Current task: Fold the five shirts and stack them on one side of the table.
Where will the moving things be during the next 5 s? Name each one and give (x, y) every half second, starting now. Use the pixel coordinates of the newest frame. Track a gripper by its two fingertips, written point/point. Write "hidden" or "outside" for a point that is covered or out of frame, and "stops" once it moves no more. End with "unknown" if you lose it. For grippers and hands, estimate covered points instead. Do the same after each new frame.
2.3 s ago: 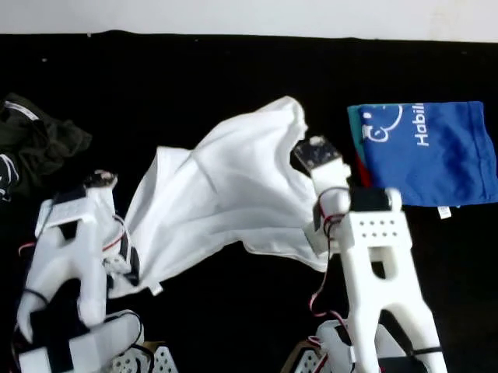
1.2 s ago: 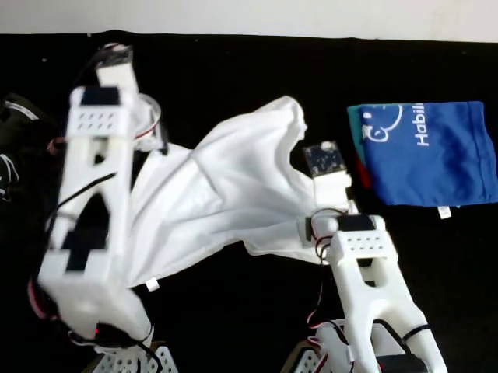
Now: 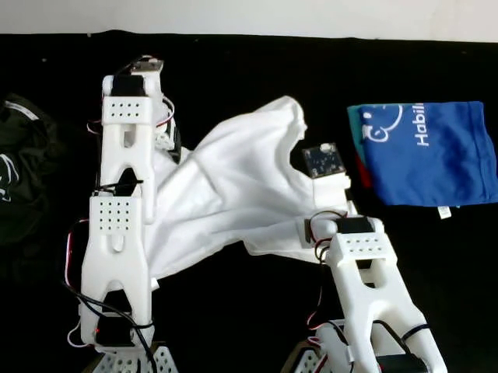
white T-shirt: (228, 194) (226, 193) (221, 190) (215, 188) stops
left gripper: (163, 167)/(154, 166) (153, 158)/(149, 158) (132, 154)/(125, 155) (110, 151)/(102, 152) (102, 171)/(84, 174) (109, 225)/(87, 228) (117, 258)/(97, 260) (112, 261)/(98, 263) (111, 256)/(100, 256) (118, 259)/(101, 260) (120, 271)/(107, 271)

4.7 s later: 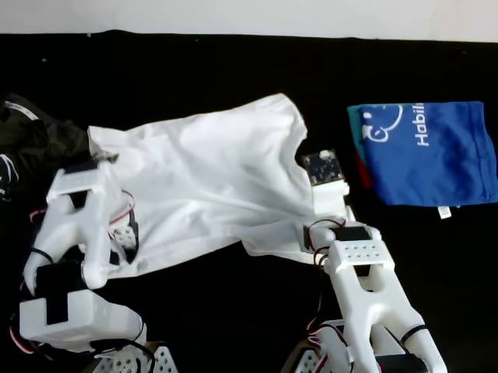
left gripper: (123, 268)/(105, 269) (118, 274)/(109, 273) (122, 267)/(101, 264) (122, 278)/(103, 276) (120, 281)/(101, 280) (116, 283)/(97, 278) (105, 283)/(95, 278) (95, 271)/(89, 269) (96, 265)/(90, 264) (100, 260)/(94, 259) (101, 258)/(95, 257)
right gripper: (325, 258)/(332, 256) (326, 259)/(338, 256) (321, 256)/(342, 252) (321, 256)/(342, 252) (321, 256)/(342, 252) (321, 256)/(342, 252) (321, 256)/(342, 252) (317, 253)/(337, 249) (308, 240)/(326, 235) (298, 224)/(315, 218) (294, 233)/(308, 227)

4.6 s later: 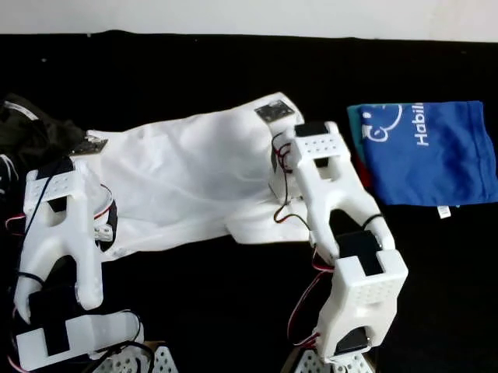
white T-shirt: (207, 182) (207, 182) (207, 182) (207, 180) (209, 182) (211, 185) (213, 189) (213, 189) (214, 185) (214, 168) (218, 151)
left gripper: (100, 259)/(95, 258) (101, 258)/(95, 257) (101, 257)/(96, 256) (101, 257)/(96, 256) (101, 257)/(96, 256) (101, 257)/(96, 256) (101, 257)/(96, 256) (102, 257)/(96, 256) (104, 249)/(99, 248) (108, 216)/(103, 216) (108, 190)/(102, 190)
right gripper: (296, 221)/(313, 214) (294, 236)/(306, 231) (297, 243)/(306, 239) (307, 241)/(313, 238) (309, 258)/(316, 254) (302, 275)/(312, 270) (290, 286)/(304, 279) (291, 277)/(306, 270) (301, 265)/(308, 261) (320, 205)/(328, 202) (328, 124)/(335, 120)

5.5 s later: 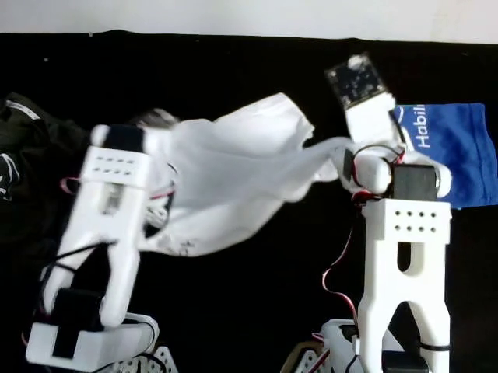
white T-shirt: (224, 173) (214, 186) (212, 190) (212, 192) (212, 192) (212, 190) (213, 182) (223, 156) (229, 127) (249, 132) (275, 178)
left gripper: (143, 246)/(137, 245) (161, 285)/(153, 282) (169, 299)/(153, 289) (177, 305)/(153, 293) (184, 311)/(164, 300) (172, 306)/(166, 303) (163, 284)/(157, 280) (125, 217)/(119, 215) (73, 124)/(66, 124) (47, 124)/(37, 124) (27, 144)/(17, 145)
right gripper: (336, 146)/(344, 143) (332, 163)/(340, 160) (332, 163)/(340, 160) (332, 163)/(340, 160) (332, 163)/(340, 160) (332, 162)/(340, 159) (333, 159)/(341, 155) (347, 110)/(355, 107) (377, 58)/(388, 56) (425, 40)/(438, 42) (467, 84)/(482, 85)

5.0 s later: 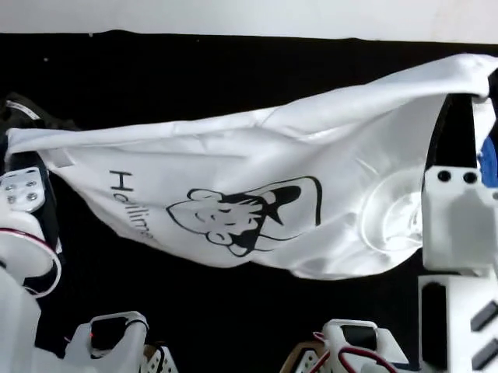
white T-shirt: (275, 178) (255, 163) (235, 149) (219, 139) (232, 158) (237, 171) (240, 174) stops
left gripper: (27, 144)/(17, 145) (54, 122)/(46, 123) (82, 101)/(74, 101) (105, 93)/(99, 93) (124, 147)/(119, 147) (129, 186)/(124, 186) (134, 224)/(128, 223) (145, 240)/(138, 239) (139, 233)/(133, 244) (133, 225)/(128, 249) (130, 208)/(125, 243)
right gripper: (467, 84)/(482, 85) (414, 66)/(427, 67) (362, 48)/(372, 48) (314, 42)/(322, 41) (307, 80)/(313, 79) (314, 135)/(321, 134) (328, 178)/(335, 176) (335, 198)/(342, 197) (338, 192)/(350, 190) (340, 185)/(357, 182) (311, 173)/(331, 168)

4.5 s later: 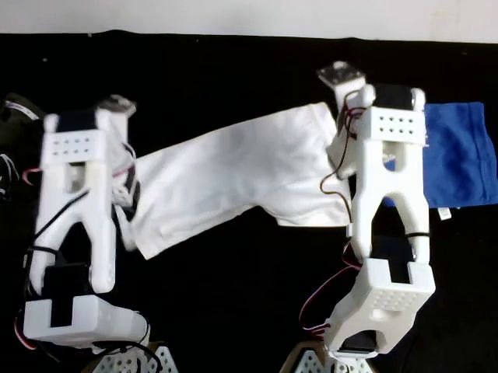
white T-shirt: (241, 176) (239, 176) (236, 168) (236, 160) (236, 159) (237, 159) stops
left gripper: (133, 225)/(128, 249) (130, 208)/(125, 243) (127, 185)/(120, 226) (129, 176)/(120, 214) (129, 207)/(119, 225) (138, 226)/(130, 228) (141, 228)/(134, 227) (140, 224)/(134, 223) (140, 222)/(134, 221) (142, 227)/(135, 225) (146, 224)/(137, 222)
right gripper: (340, 185)/(357, 182) (311, 173)/(331, 168) (295, 156)/(317, 149) (301, 133)/(321, 128) (306, 125)/(317, 122) (307, 114)/(313, 112) (302, 140)/(309, 139) (323, 173)/(331, 171) (337, 174)/(354, 170) (307, 181)/(328, 174) (292, 201)/(315, 193)

